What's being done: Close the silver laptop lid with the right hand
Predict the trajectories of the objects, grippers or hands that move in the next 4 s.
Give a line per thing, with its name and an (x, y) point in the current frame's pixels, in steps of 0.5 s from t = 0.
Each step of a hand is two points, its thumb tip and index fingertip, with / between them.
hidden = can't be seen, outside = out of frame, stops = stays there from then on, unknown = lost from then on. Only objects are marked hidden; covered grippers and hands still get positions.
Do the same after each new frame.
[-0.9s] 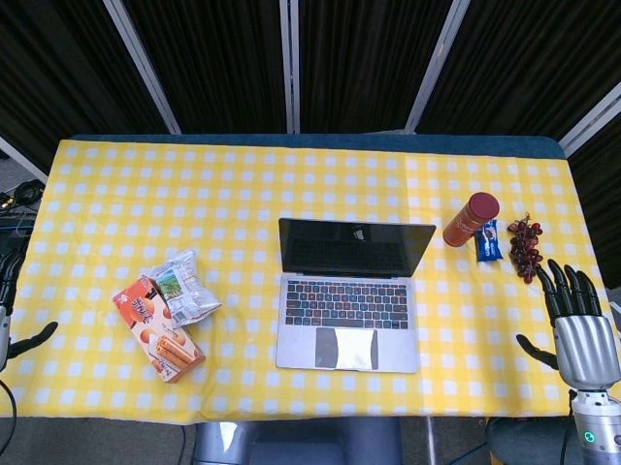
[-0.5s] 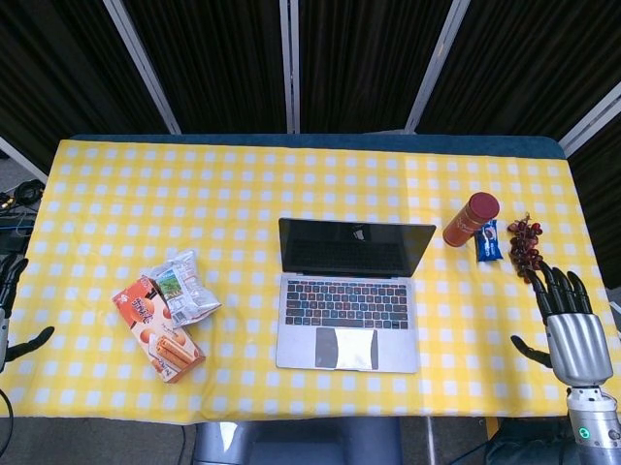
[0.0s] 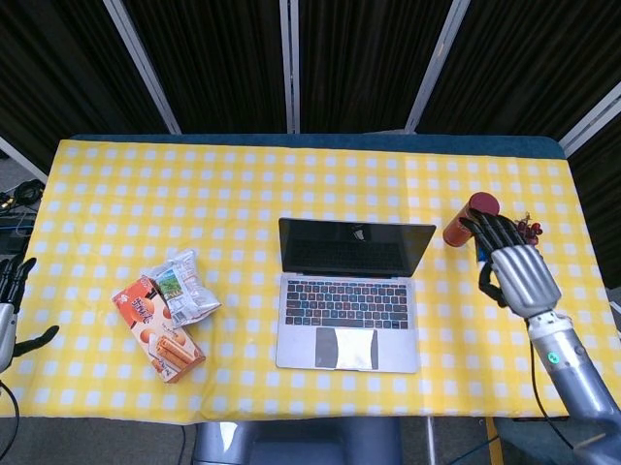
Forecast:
silver laptop: (349, 294) (349, 294) (349, 295) (346, 306) (343, 324) stops
right robot hand: (486, 266)/(460, 220) (420, 254)/(394, 206) (389, 255)/(364, 212) (381, 271)/(355, 234) (377, 315)/(344, 284) (382, 360)/(342, 329) (381, 362)/(349, 341) (396, 351)/(363, 327) (420, 334)/(376, 296)

